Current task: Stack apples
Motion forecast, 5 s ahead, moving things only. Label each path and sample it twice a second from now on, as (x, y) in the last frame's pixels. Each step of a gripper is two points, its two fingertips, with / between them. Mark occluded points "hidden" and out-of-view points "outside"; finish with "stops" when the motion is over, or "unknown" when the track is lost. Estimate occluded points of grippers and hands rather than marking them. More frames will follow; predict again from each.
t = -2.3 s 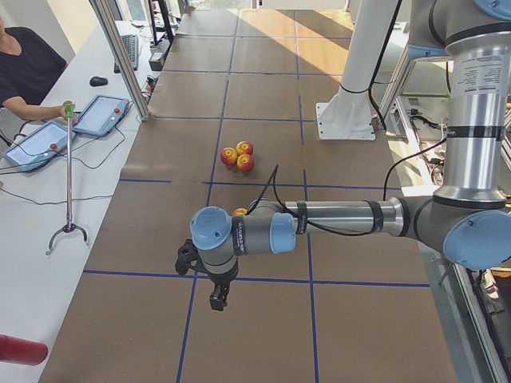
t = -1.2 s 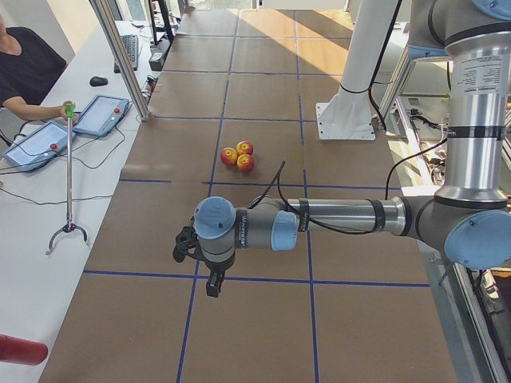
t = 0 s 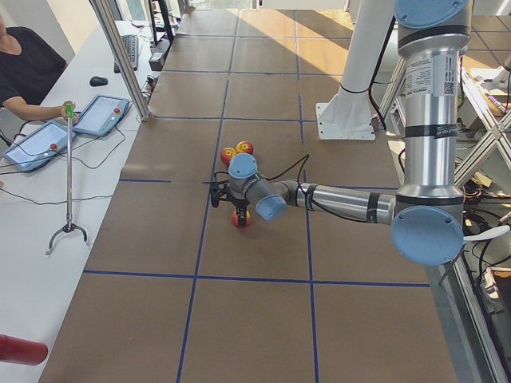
red-yellow apple: (241, 218) (241, 218) (241, 218) (241, 209) (240, 199) (240, 179) (238, 154) (239, 147) stops
robot's left gripper: (241, 223)/(240, 202) (242, 226)/(241, 205) (240, 228)/(239, 208) (243, 229)/(242, 210) (242, 219)/(242, 203) (239, 182)/(238, 167) (238, 159)/(236, 145) (241, 154)/(239, 141) stops

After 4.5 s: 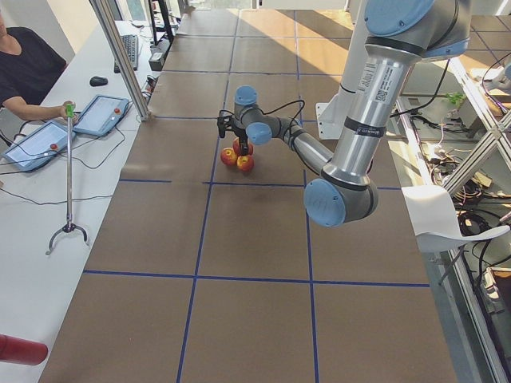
robot's left gripper: (243, 156)/(241, 143) (244, 157)/(242, 142) (241, 155)/(239, 138) (228, 168)/(229, 150) (220, 211)/(226, 189) (217, 267)/(227, 241) (220, 293)/(229, 263) (228, 296)/(234, 265) (226, 298)/(233, 267) (228, 300)/(235, 269) (231, 301)/(237, 270)

